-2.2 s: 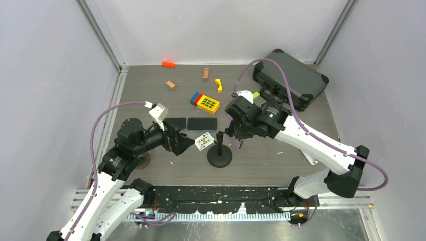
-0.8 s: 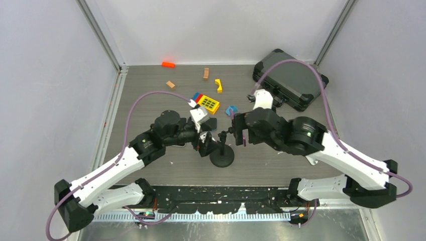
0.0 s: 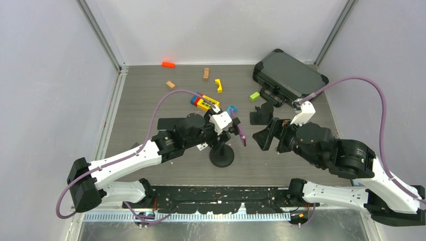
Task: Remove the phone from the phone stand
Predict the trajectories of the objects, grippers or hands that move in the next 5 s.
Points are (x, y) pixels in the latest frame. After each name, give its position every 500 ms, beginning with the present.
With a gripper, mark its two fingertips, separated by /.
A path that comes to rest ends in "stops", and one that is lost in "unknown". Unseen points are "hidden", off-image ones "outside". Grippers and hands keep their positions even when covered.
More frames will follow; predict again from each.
purple phone: (238, 130) (238, 130) (240, 129) (240, 129) (235, 135) (227, 139) (228, 144) stops
black round-base phone stand: (224, 144) (224, 144) (224, 144) (224, 144) (222, 148) (220, 157) (221, 163) (220, 164) stops
left gripper: (226, 141)/(229, 134) (228, 138)/(232, 132) (229, 137)/(232, 131) (229, 137)/(232, 131) (227, 142)/(230, 136) (219, 147)/(223, 141) (218, 151)/(222, 145) stops
right gripper: (262, 149)/(254, 135) (260, 150)/(251, 137) (260, 155)/(251, 142) (262, 159)/(251, 145) (258, 164)/(246, 146) (238, 163)/(242, 136) (235, 159)/(224, 134) (234, 162)/(222, 135) (232, 162)/(222, 136) stops

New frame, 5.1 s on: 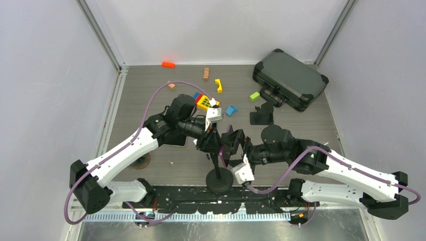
purple phone: (226, 146) (226, 146) (224, 148) (223, 149) (225, 149) (227, 153) (229, 156) (231, 157) stops
black round-base phone stand: (218, 166) (218, 167) (211, 172) (206, 173) (212, 171) (221, 172) (226, 173) stops
left gripper: (216, 152)/(220, 146) (216, 152)/(220, 146) (212, 154)/(217, 148) (211, 155)/(216, 150) (213, 155)/(218, 149) (216, 158)/(220, 151) (219, 160)/(223, 153) (220, 160)/(224, 154) (222, 161)/(225, 155) (222, 164)/(226, 158) (221, 165)/(225, 159)
right gripper: (229, 163)/(222, 138) (227, 163)/(221, 138) (225, 164)/(220, 137) (222, 163)/(220, 135) (224, 164)/(221, 137) (226, 168)/(222, 142) (229, 169)/(224, 145) (232, 170)/(226, 146) stops

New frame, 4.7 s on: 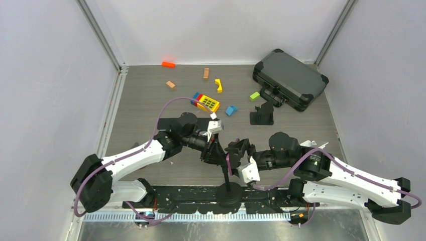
purple phone: (233, 157) (233, 158) (233, 153) (234, 148) (234, 146) (234, 146) (231, 145) (227, 147) stops
black round-base phone stand: (228, 177) (224, 176) (221, 173) (221, 170) (220, 168) (218, 167) (216, 165) (213, 165) stops
left gripper: (222, 164)/(226, 159) (221, 165)/(225, 159) (220, 163)/(224, 156) (219, 160)/(223, 154) (219, 159)/(222, 153) (218, 159)/(222, 152) (216, 158)/(219, 151) (213, 158)/(216, 151) stops
right gripper: (233, 170)/(227, 147) (232, 170)/(229, 146) (229, 166)/(232, 142) (227, 161)/(234, 139) (226, 159)/(235, 138) (224, 158)/(234, 138) (221, 157)/(231, 137) (219, 159)/(229, 137) (218, 160)/(227, 137) (218, 160)/(225, 136) (218, 159)/(224, 135)

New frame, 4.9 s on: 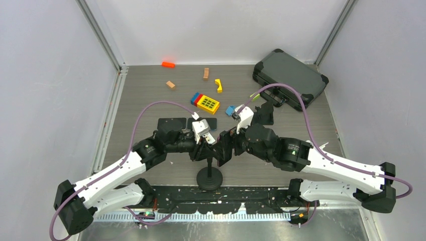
purple phone: (225, 148) (225, 146) (224, 145) (226, 146) (230, 157) (230, 162) stops
black round-base phone stand: (211, 166) (211, 166) (210, 164) (212, 167) (214, 175) (215, 178) (215, 178) (215, 178) (215, 178) (217, 177) (219, 175)
left gripper: (210, 159)/(213, 152) (210, 158)/(213, 152) (209, 157)/(212, 150) (204, 162)/(209, 146) (209, 163)/(204, 140) (209, 169)/(213, 150) (213, 175)/(219, 163) (215, 176)/(221, 168) (216, 177)/(222, 169) (218, 174)/(223, 168) (219, 172)/(224, 167)
right gripper: (218, 159)/(224, 135) (218, 158)/(224, 134) (217, 157)/(224, 133) (219, 158)/(228, 138) (225, 172)/(227, 149) stops

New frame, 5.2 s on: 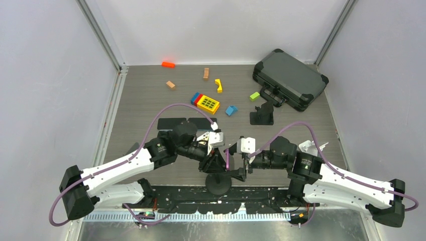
purple phone: (228, 160) (230, 158) (232, 158) (233, 158) (233, 157) (233, 150) (232, 134) (251, 127) (272, 129) (280, 136) (281, 138)
black round-base phone stand: (219, 175) (219, 174) (218, 174) (218, 173) (218, 172) (218, 169) (218, 168) (219, 159) (228, 138) (237, 115) (237, 110)
left gripper: (220, 172)/(224, 166) (220, 172)/(225, 166) (221, 172)/(226, 166) (221, 171)/(226, 166) (221, 170)/(226, 165) (220, 168)/(225, 162) (220, 167)/(224, 161) (221, 156)/(225, 149) (232, 131)/(236, 124) (243, 105)/(247, 98) (243, 104)/(247, 91)
right gripper: (225, 173)/(226, 150) (226, 172)/(228, 149) (228, 172)/(229, 149) (229, 171)/(230, 149) (229, 170)/(230, 148) (227, 162)/(229, 141) (225, 147)/(229, 127) (242, 138)/(247, 122) (265, 138)/(260, 125) (274, 147)/(267, 131) (275, 149)/(268, 134)

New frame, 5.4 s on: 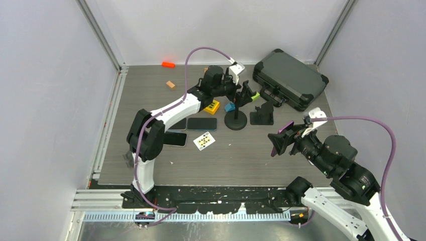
purple phone: (282, 139) (276, 141) (245, 145) (221, 146) (215, 143) (210, 142) stops
left gripper: (243, 105)/(248, 88) (225, 110)/(226, 87) (189, 133)/(189, 109) (169, 149)/(164, 126) (158, 155)/(151, 132) (154, 156)/(146, 133) stops
right gripper: (276, 150)/(268, 135) (271, 152)/(262, 139) (241, 156)/(235, 144) (213, 153)/(218, 140) (206, 151)/(212, 137) (202, 150)/(207, 136) (200, 150)/(204, 135) (200, 151)/(203, 135) (199, 149)/(196, 134) (222, 160)/(211, 145) (226, 160)/(215, 144)

